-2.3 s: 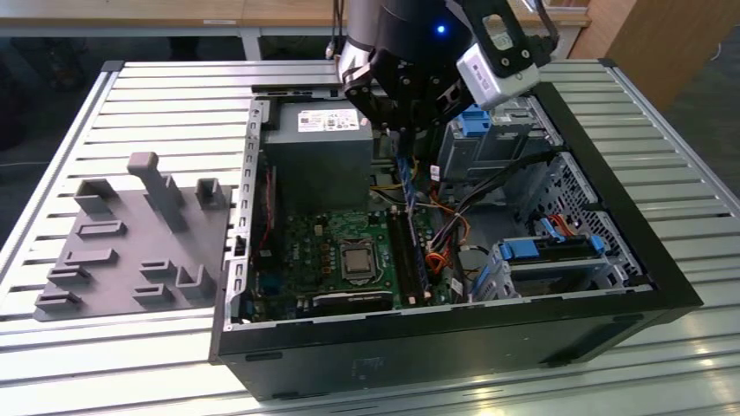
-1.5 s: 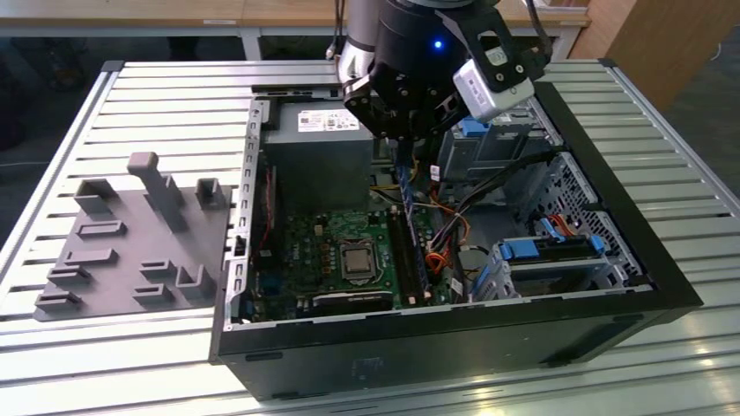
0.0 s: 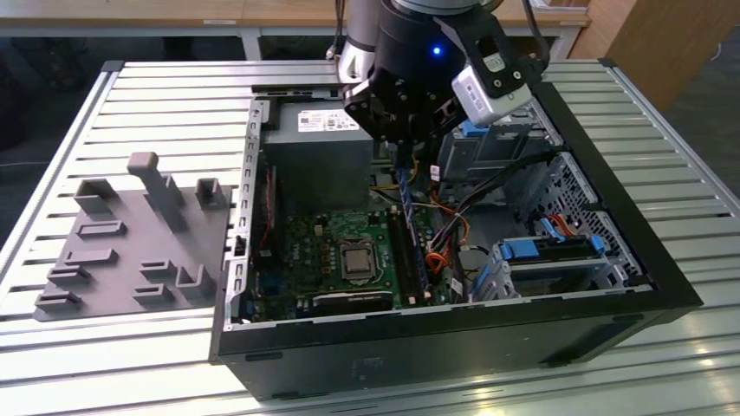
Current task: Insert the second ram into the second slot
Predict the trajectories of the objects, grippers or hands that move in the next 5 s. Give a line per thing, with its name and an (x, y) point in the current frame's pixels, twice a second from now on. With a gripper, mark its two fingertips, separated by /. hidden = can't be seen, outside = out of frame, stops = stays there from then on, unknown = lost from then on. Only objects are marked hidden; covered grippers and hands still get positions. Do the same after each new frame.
RAM stick: (405, 181) (405, 183) (404, 183) (404, 185) (404, 186) (404, 187) (404, 188) (403, 191) (402, 193) stops

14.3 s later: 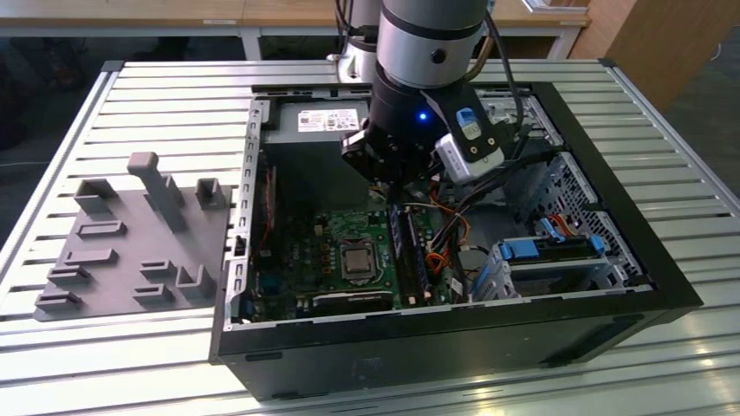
gripper: (395, 198)/(394, 198) (395, 199)/(393, 199) (395, 200)/(393, 200) (394, 201)/(393, 201) (394, 202)/(393, 202) (394, 202)/(393, 202) (394, 204)/(393, 204) (394, 206)/(392, 206) (393, 209)/(392, 209) stops

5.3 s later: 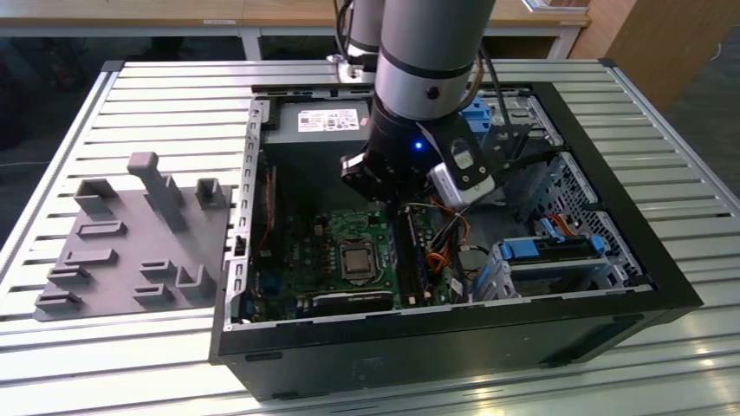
RAM stick: (392, 233) (395, 236) (396, 238) (396, 241) (395, 243) (395, 244) (397, 245) (398, 247) (398, 249) stops
gripper: (392, 216)/(391, 216) (396, 218)/(395, 218) (395, 222)/(394, 222) (395, 226)/(394, 226) (395, 226)/(394, 226) (395, 227)/(394, 227) (398, 228)/(396, 228) (398, 232)/(397, 232) (398, 234)/(397, 234) stops

